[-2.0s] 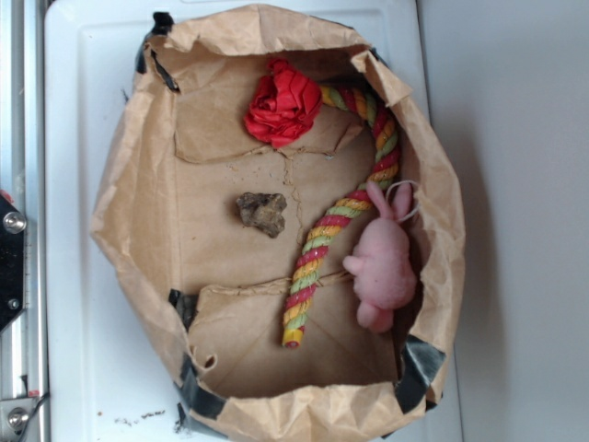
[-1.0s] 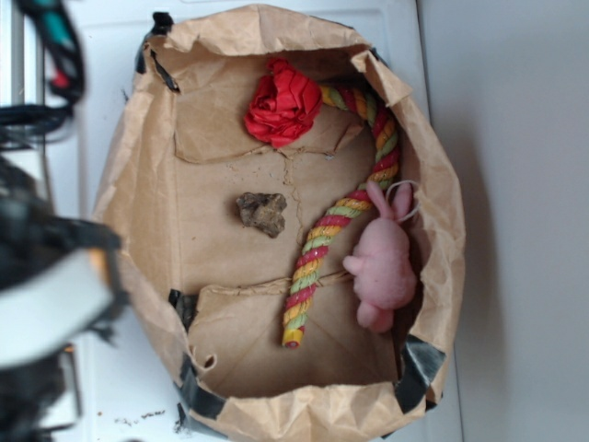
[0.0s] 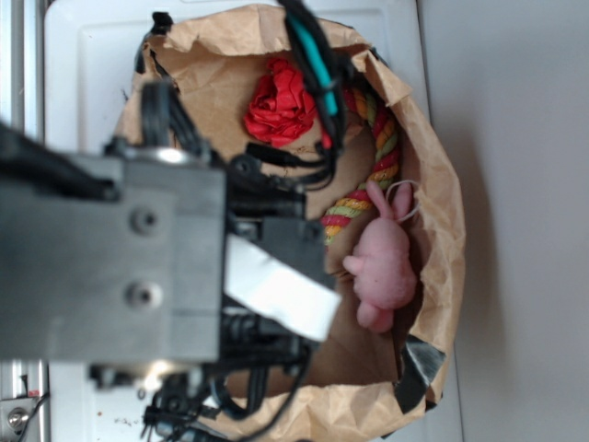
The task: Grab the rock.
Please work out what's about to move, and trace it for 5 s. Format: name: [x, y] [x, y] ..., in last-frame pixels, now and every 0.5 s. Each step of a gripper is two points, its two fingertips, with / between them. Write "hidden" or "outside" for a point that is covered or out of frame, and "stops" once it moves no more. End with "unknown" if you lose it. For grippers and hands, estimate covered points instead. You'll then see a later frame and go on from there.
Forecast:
black robot gripper: [214, 391]/[258, 235] [243, 334]/[289, 195] [272, 287]/[318, 152] [283, 267]/[325, 140] [279, 253]/[308, 138] [271, 258]/[297, 147] [267, 264]/[290, 155] [271, 277]/[297, 172] [265, 281]/[302, 180] [270, 277]/[302, 182] [275, 276]/[303, 187]

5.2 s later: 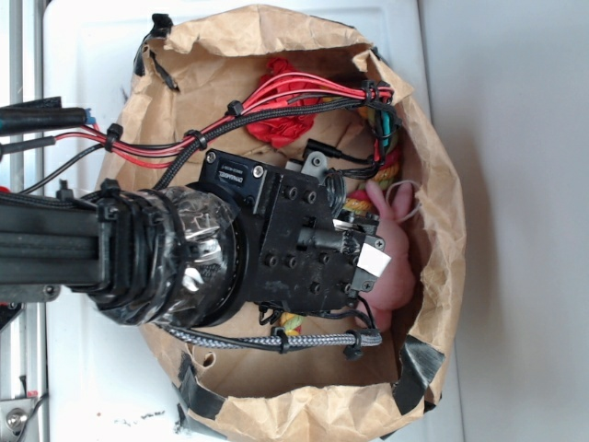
black robot gripper: [276, 276]/[304, 189] [279, 269]/[302, 190] [285, 265]/[306, 177] [258, 244]/[305, 147] [229, 228]/[294, 128] [238, 234]/[283, 125] [261, 262]/[287, 137] [279, 265]/[300, 144] [280, 259]/[302, 150] [280, 251]/[301, 158] [277, 247]/[298, 167]

